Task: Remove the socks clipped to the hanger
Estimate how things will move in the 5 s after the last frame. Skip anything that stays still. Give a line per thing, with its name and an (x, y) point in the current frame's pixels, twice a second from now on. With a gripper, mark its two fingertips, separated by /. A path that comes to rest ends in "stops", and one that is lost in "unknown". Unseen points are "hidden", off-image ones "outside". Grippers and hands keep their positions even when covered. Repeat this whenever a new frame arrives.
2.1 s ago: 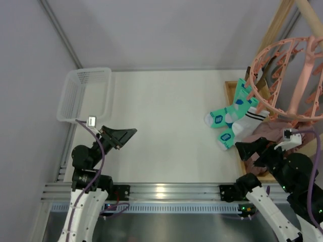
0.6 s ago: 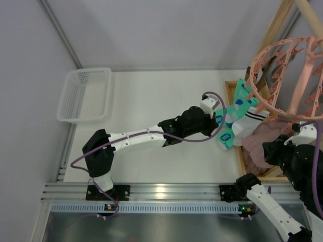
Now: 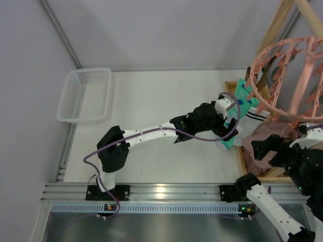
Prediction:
white sock with black stripes: (249, 125) (251, 126) (233, 129) (229, 130) (231, 127) (234, 125) (236, 124) (236, 123) (237, 124) (228, 122) (201, 118)
robot's left gripper: (224, 120)/(237, 133) (240, 135)/(240, 136) (229, 135)/(229, 135) (221, 138)/(221, 138) (219, 136)/(219, 136) (218, 135)/(218, 135) (217, 135)/(217, 135) (218, 136)/(218, 136) (217, 136)/(217, 136) (204, 128)/(204, 128) (197, 125)/(197, 125)
robot's right gripper: (254, 141)/(276, 144) (248, 144)/(269, 144) (244, 131)/(265, 133) (247, 111)/(264, 121) (252, 101)/(267, 112) (253, 99)/(268, 109) (254, 101)/(267, 109) (254, 100)/(266, 108) (260, 103)/(261, 104) (262, 107)/(263, 108) (260, 108)/(261, 108)

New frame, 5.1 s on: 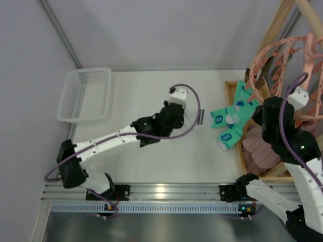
white sock with black stripes: (193, 117) (149, 112) (105, 108) hidden hidden (96, 106) stops
green patterned sock: (238, 123) (237, 123) (237, 123) (238, 123) (239, 125) (240, 126) (239, 129) (227, 121) (225, 128) (226, 137) (222, 137)
brown sock: (246, 85) (244, 86) (243, 87) (242, 88) (240, 89) (238, 90) (239, 90) (240, 89) (239, 90) (235, 94) (232, 98)
robot's left gripper: (180, 111)/(180, 111) (93, 90)/(93, 90) (81, 105)/(95, 93) (150, 95)/(166, 94) (212, 111)/(222, 122) (232, 122)/(238, 134) (229, 136)/(229, 136) (212, 127)/(212, 127) (215, 132)/(215, 132) (214, 141)/(214, 141) (209, 142)/(209, 142)
robot's right gripper: (260, 108)/(261, 109) (262, 111)/(263, 111) (261, 111)/(262, 111) (260, 111)/(261, 112) (257, 112)/(258, 112) (258, 112)/(259, 113) (248, 111)/(268, 121) (232, 110)/(249, 118) (233, 108)/(247, 114) (243, 104)/(255, 112) (242, 103)/(252, 109)

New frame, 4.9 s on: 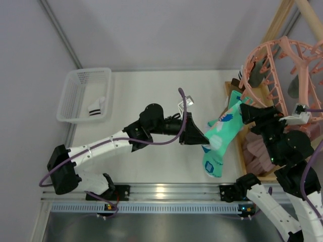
green patterned sock: (223, 138) (221, 137) (219, 132) (219, 127) (220, 126) (221, 126) (221, 125) (224, 123) (225, 122) (226, 121) (202, 119)
pink round clip hanger: (291, 81) (291, 79) (292, 79) (293, 80) (293, 80) (293, 80) (293, 79) (294, 79) (296, 77) stops
robot's left gripper: (210, 142)/(210, 142) (208, 141)/(208, 141) (204, 135)/(204, 135) (203, 130)/(203, 130) (204, 130)/(204, 130) (204, 131)/(204, 131) (204, 131)/(204, 131) (204, 131)/(204, 131) (205, 131)/(205, 131) (204, 131)/(204, 131) (200, 133)/(200, 133)
robot's right gripper: (243, 103)/(253, 110) (243, 101)/(252, 107) (239, 94)/(253, 105) (235, 98)/(251, 110) (236, 100)/(254, 111) (238, 114)/(252, 113) (232, 94)/(248, 105) (243, 92)/(258, 106) (242, 89)/(253, 101) (250, 98)/(258, 106) (258, 102)/(259, 103)

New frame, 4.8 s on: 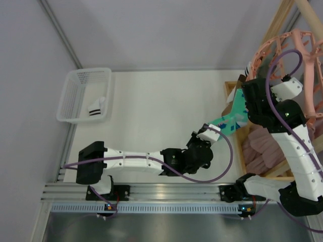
green patterned sock: (221, 127) (161, 105) (96, 106) (85, 102) stops
green patterned sock: (234, 114) (233, 120) (233, 121) (233, 122) (234, 123) (234, 124) (232, 126) (218, 121) (217, 119) stops
brown sock: (233, 97) (236, 99) (233, 102) (235, 104) (233, 105) (234, 106) (235, 107) (234, 103) (234, 103) (234, 102) (236, 104)
pink round clip hanger: (296, 75) (294, 78) (293, 78) (293, 79) (292, 79) (292, 80) (292, 81) (291, 81) (291, 80) (292, 79) (293, 77)
robot's left gripper: (202, 133)/(202, 133) (148, 98)/(148, 98) (95, 90)/(95, 90) (108, 90)/(124, 84) (211, 111)/(220, 122) (233, 113)/(240, 125) (238, 124)/(238, 124) (224, 118)/(224, 118) (214, 121)/(214, 121) (210, 118)/(210, 118) (210, 117)/(210, 117)
robot's right gripper: (257, 102)/(258, 102) (261, 108)/(262, 109) (261, 110)/(262, 110) (254, 107)/(261, 112) (256, 109)/(261, 112) (256, 110)/(262, 113) (254, 109)/(264, 115) (242, 107)/(257, 115) (237, 105)/(250, 113) (239, 98)/(250, 106) (239, 94)/(248, 102)

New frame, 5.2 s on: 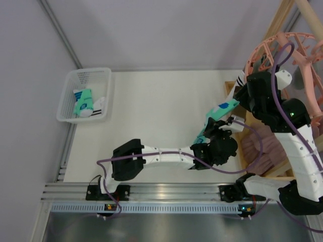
green patterned sock: (215, 118) (215, 119) (212, 122) (191, 117) (127, 90) (92, 90) (95, 97) (95, 100) stops
brown sock: (238, 105) (238, 104) (239, 106) (238, 110) (236, 110) (236, 110) (235, 109) (235, 110) (235, 114) (238, 126) (236, 131)
robot's left gripper: (210, 118)/(210, 118) (211, 119)/(211, 119) (209, 119)/(209, 119) (195, 115)/(195, 115) (112, 70)/(112, 70) (71, 71)/(71, 71) (89, 113)/(100, 101) (155, 91)/(171, 89) (216, 102)/(227, 112) (243, 122)/(245, 132) (229, 123)/(229, 123)
robot's right gripper: (239, 93)/(248, 100) (243, 93)/(251, 98) (248, 93)/(252, 96) (248, 94)/(252, 96) (250, 96)/(253, 99) (249, 96)/(253, 99) (249, 96)/(253, 99) (248, 97)/(251, 99) (251, 102)/(255, 105) (253, 105)/(256, 107) (247, 102)/(260, 110)

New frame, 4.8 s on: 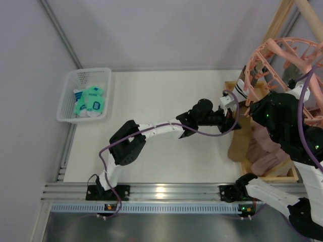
brown sock: (241, 135) (230, 124) (224, 123) (215, 123) (214, 136) (218, 130) (223, 126) (217, 121) (214, 119) stops
robot's left gripper: (241, 127)/(241, 127) (228, 124)/(228, 124) (224, 127)/(224, 127) (217, 118)/(217, 118) (216, 132)/(216, 132) (217, 131)/(217, 131) (222, 132)/(222, 132) (207, 123)/(208, 123) (206, 121)/(206, 121) stops
robot's right gripper: (253, 105)/(257, 107) (244, 101)/(258, 110) (241, 103)/(253, 109) (240, 105)/(250, 109) (229, 102)/(237, 105) (237, 103)/(245, 108) (241, 92)/(250, 100) (241, 99)/(250, 106) (236, 87)/(245, 94) (234, 85)/(242, 92) (235, 92)/(243, 98)

